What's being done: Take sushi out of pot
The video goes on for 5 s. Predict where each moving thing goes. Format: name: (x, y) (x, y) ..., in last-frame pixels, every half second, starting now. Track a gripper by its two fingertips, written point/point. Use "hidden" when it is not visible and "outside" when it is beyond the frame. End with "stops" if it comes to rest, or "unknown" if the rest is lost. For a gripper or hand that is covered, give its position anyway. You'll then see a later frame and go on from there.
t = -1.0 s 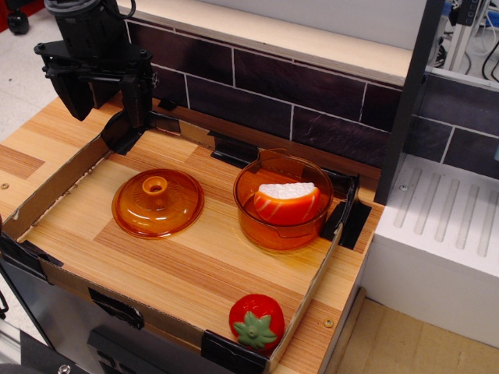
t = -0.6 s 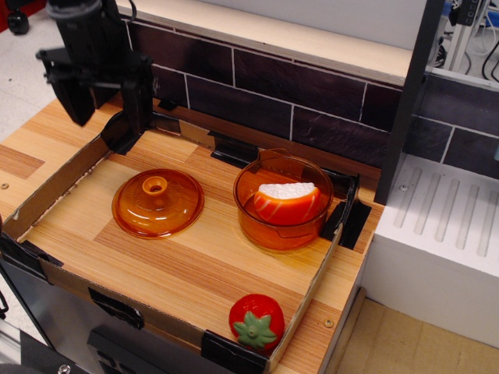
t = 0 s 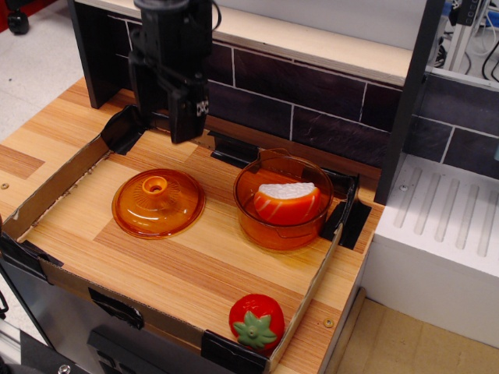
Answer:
salmon sushi toy: (287, 203) (287, 203) (287, 203) (287, 203) (287, 203) (287, 204) (288, 204) (284, 150) (226, 151) (179, 213) (153, 245)
black robot gripper: (150, 115)/(185, 141) (235, 120)/(238, 155) (262, 125)/(261, 160) (278, 146)/(280, 182) (288, 168)/(293, 203) (290, 182)/(294, 212) (292, 195)/(296, 221) (286, 142)/(292, 167) (227, 143)/(226, 170) (181, 204)/(172, 229) (157, 235)/(143, 261)

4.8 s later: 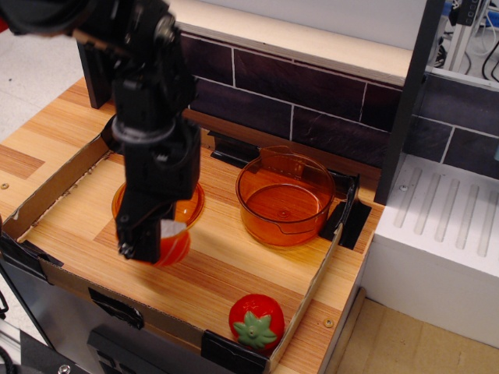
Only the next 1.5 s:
black robot gripper: (157, 235)/(143, 259) (158, 236)/(143, 264) (157, 220)/(143, 257) (162, 138)/(154, 173)

